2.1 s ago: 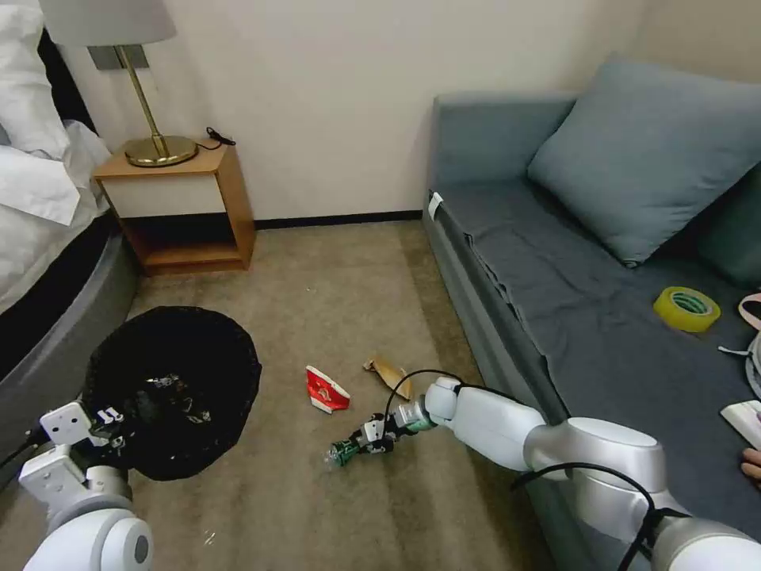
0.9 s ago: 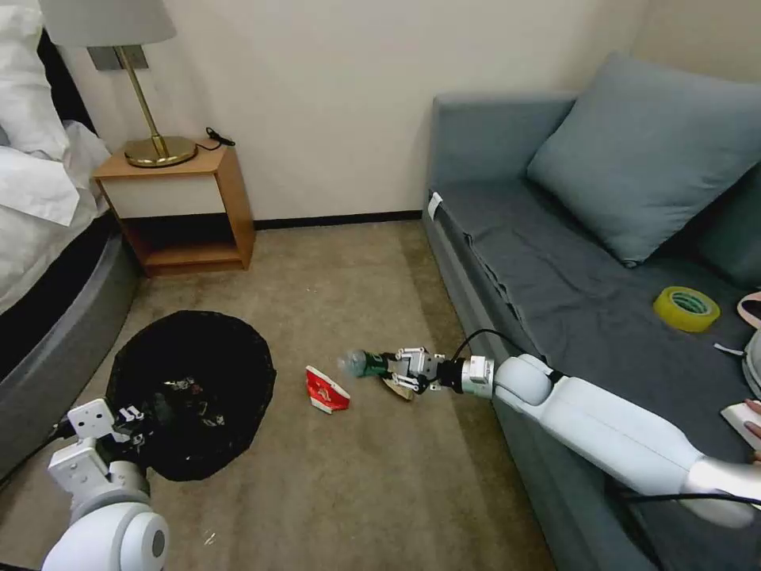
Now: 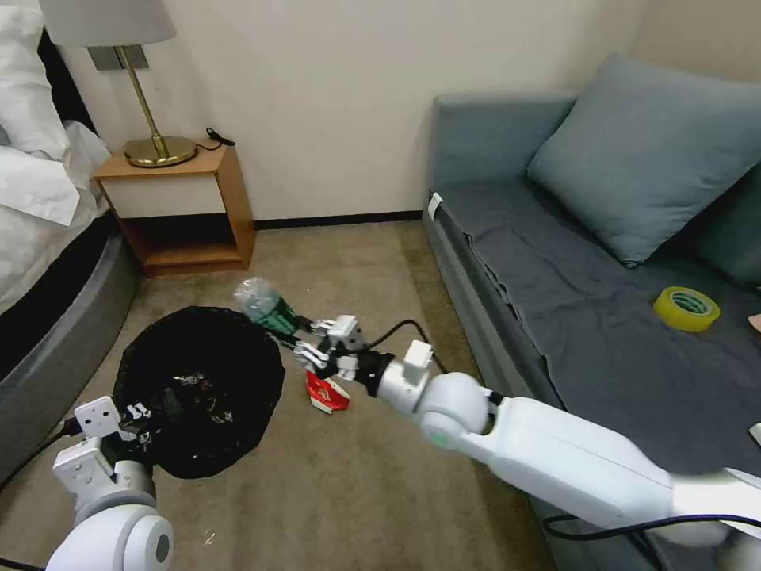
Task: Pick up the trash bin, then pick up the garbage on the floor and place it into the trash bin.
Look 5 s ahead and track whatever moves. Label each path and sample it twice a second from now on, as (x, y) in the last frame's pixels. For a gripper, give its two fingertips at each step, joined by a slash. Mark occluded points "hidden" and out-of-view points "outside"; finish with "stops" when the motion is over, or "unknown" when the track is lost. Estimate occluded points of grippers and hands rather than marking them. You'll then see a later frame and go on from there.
plastic bottle with green label: (271, 310) (197, 331) (191, 349) (191, 365) (200, 378) (209, 391) (219, 392) stops
crumpled brown paper: hidden (390, 377) (390, 377) (390, 377) hidden hidden (390, 377) (390, 377) (390, 381) (391, 387) (392, 404)
flattened red and white carton: (326, 391) hidden hidden (326, 391) (326, 391) (326, 391) (326, 391) (326, 391) (325, 396) (324, 401) (322, 419)
gray item with pink strap: (759, 324) (753, 338) (752, 336) (751, 335) (750, 332) (749, 330) (747, 335) (747, 339) (739, 351) (729, 366) (733, 387)
robot's left gripper: (126, 396)/(128, 396) (131, 395)/(132, 394) (129, 393)/(131, 392) (131, 393)/(133, 392) (131, 393)/(133, 393) (129, 393)/(131, 393) (121, 394)/(122, 394) (120, 396)/(121, 395) (113, 395)/(115, 395) stops
robot's right gripper: (296, 321)/(287, 331) (222, 336)/(211, 347) (210, 369)/(201, 380) (215, 356)/(191, 387) (227, 339)/(190, 388) (239, 300)/(200, 346) (336, 242)/(287, 272) (489, 243)/(429, 250) (534, 306)/(469, 302) (513, 303)/(450, 304) (503, 302)/(442, 305)

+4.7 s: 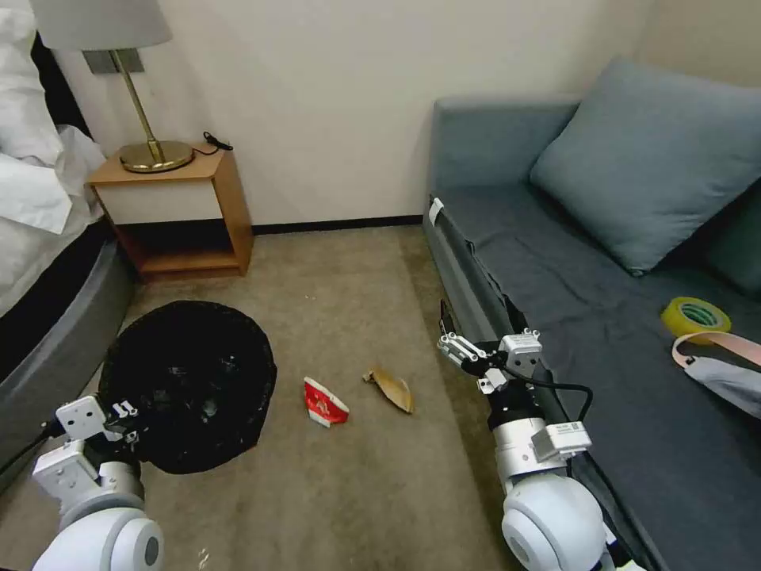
trash bin with black liner: (188, 388) (185, 388) (180, 385) (173, 381) (164, 377) (161, 375) (163, 376) stops
plastic bottle with green label: (216, 389) (215, 388) (211, 385) (207, 381) (201, 376) (199, 374) (201, 374) stops
crumpled brown paper: (391, 389) (393, 414) (394, 424) stops
flattened red and white carton: (323, 403) (322, 430) (321, 440) stops
gray item with pink strap: (725, 372) (739, 397) (744, 407) stops
robot's left gripper: (113, 394)/(115, 393) (111, 394)/(112, 393) (106, 389)/(108, 388) (99, 389)/(101, 388) (76, 389)/(78, 388) (80, 386)/(82, 386) (86, 389)/(88, 388) stops
robot's right gripper: (506, 303)/(444, 306) (500, 300)/(439, 304) (474, 292)/(418, 302) (443, 281)/(393, 295) (403, 316)/(362, 337) (385, 386)/(360, 418) (384, 400)/(363, 434) (379, 406)/(361, 441) (392, 398)/(374, 431) (401, 399)/(385, 431) (397, 411)/(387, 430)

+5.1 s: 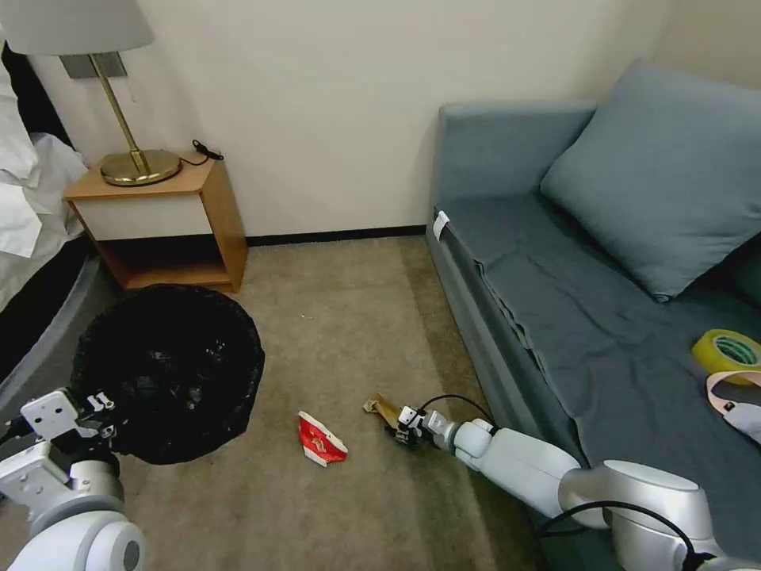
trash bin with black liner: (169, 375) (169, 375) (172, 375) (176, 376) (181, 377) (185, 378) (199, 380) (211, 382) stops
crumpled brown paper: (392, 420) (391, 418) (395, 401) (387, 375) (373, 342) (359, 309) (279, 336) (217, 358) (222, 362) (222, 368) (217, 403)
robot's left gripper: (88, 384)/(90, 383) (88, 384)/(90, 383) (91, 383)/(93, 382) (100, 384)/(102, 383) (103, 385)/(105, 384) (109, 385)/(110, 384) (128, 388)/(130, 387) (139, 388)/(141, 387) stops
robot's right gripper: (396, 412)/(388, 428) (392, 420)/(392, 420) (393, 408)/(393, 408) (402, 385)/(401, 385) (393, 352)/(393, 352) (357, 315)/(357, 315) (272, 324)/(272, 324) (220, 367)/(220, 367) (229, 369)/(229, 369) (235, 356)/(211, 378) (246, 323)/(199, 360)

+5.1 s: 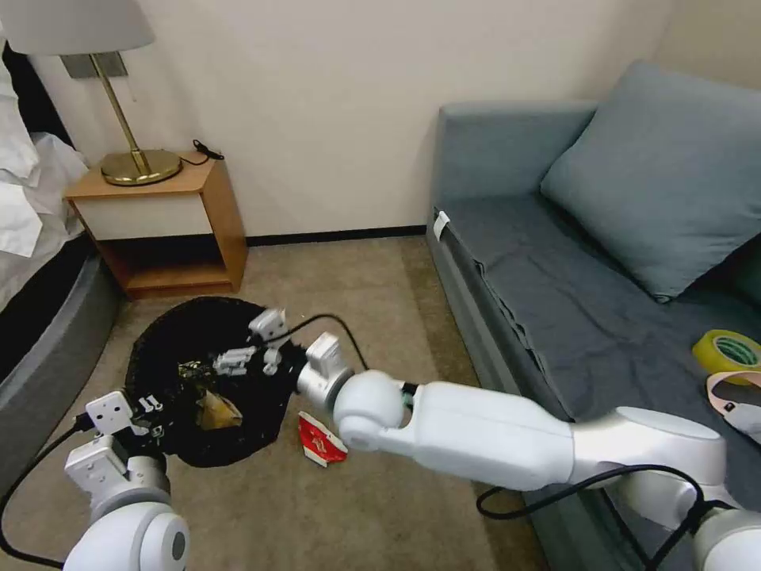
trash bin with black liner: (210, 382) (201, 382) (197, 382) (193, 383) (190, 383) stops
crumpled brown paper: (216, 410) (208, 410) (205, 411) (201, 411) (198, 412) stops
flattened red and white carton: (321, 440) (321, 440) (321, 440) (321, 440) (321, 440) (321, 440) (321, 440) (320, 439) (319, 437) (338, 416) (362, 361)
robot's left gripper: (139, 388)/(141, 387) (130, 389)/(131, 388) (118, 389)/(119, 388) (116, 390)/(118, 389) (114, 391)/(116, 390) (111, 394)/(112, 393) stops
robot's right gripper: (250, 310)/(202, 346) (343, 260)/(299, 290) (365, 330)/(336, 362) (348, 383)/(324, 418) (334, 407)/(312, 443) (344, 413)/(323, 447) (348, 422)/(327, 456) (342, 434)/(328, 458) (335, 443)/(331, 449) (335, 430)/(335, 430) (383, 375)/(383, 375)

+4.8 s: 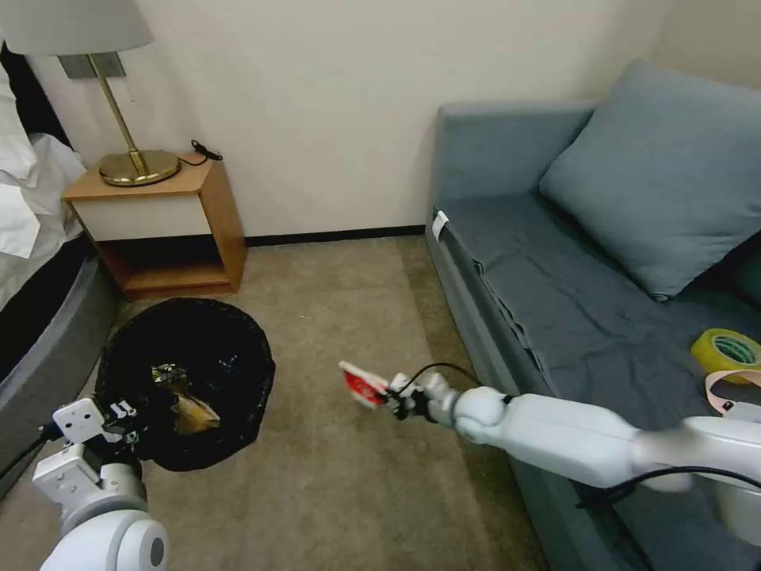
trash bin with black liner: (185, 385) (191, 393) (198, 395) (207, 395) (217, 395) (228, 395) (228, 398) (231, 407) (241, 423) (244, 441) (244, 442)
plastic bottle with green label: (221, 381) (226, 389) (228, 391) hidden hidden hidden hidden hidden (276, 418) (278, 434) (272, 434)
crumpled brown paper: (194, 414) (200, 421) (204, 423) (212, 424) (221, 424) (230, 424) (231, 427) (240, 436) (256, 450) (255, 460) (253, 458)
flattened red and white carton: (366, 385) (356, 325) (291, 329) (245, 356) (241, 370) (236, 385) (232, 392) (238, 403) (253, 422) (256, 439) (248, 442)
robot's left gripper: (110, 393)/(112, 393) (118, 400)/(119, 399) (124, 401)/(126, 401) (139, 399)/(141, 398) (155, 395)/(157, 395) (161, 396)/(162, 395) (162, 400)/(163, 399) (158, 415)/(159, 415) (176, 444)/(177, 443) (186, 471)/(187, 470) (189, 477)/(190, 476)
robot's right gripper: (378, 396)/(378, 396) (371, 342)/(371, 343) (308, 345)/(308, 345) (259, 390)/(259, 391) (239, 398)/(239, 398) (246, 386)/(231, 405) (257, 363)/(222, 406) (296, 304)/(256, 344) (327, 294)/(286, 331) (338, 310)/(298, 346) (343, 321)/(304, 357)

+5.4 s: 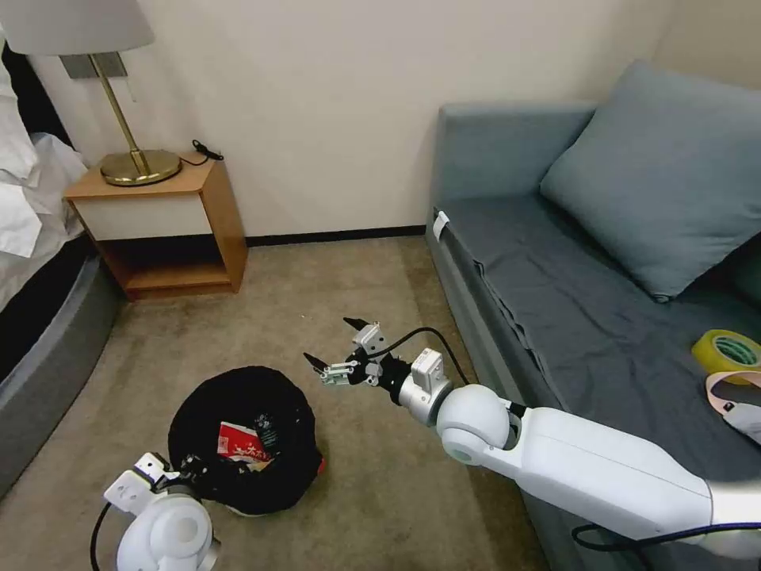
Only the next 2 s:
robot's left gripper: (177, 476)/(193, 458) (151, 442)/(198, 409) (156, 385)/(217, 373) (177, 366)/(240, 365) (202, 360)/(265, 364)
robot's right gripper: (347, 321)/(308, 357) (354, 315)/(314, 347) (425, 283)/(377, 299) (519, 274)/(462, 277) (575, 292)/(504, 291)

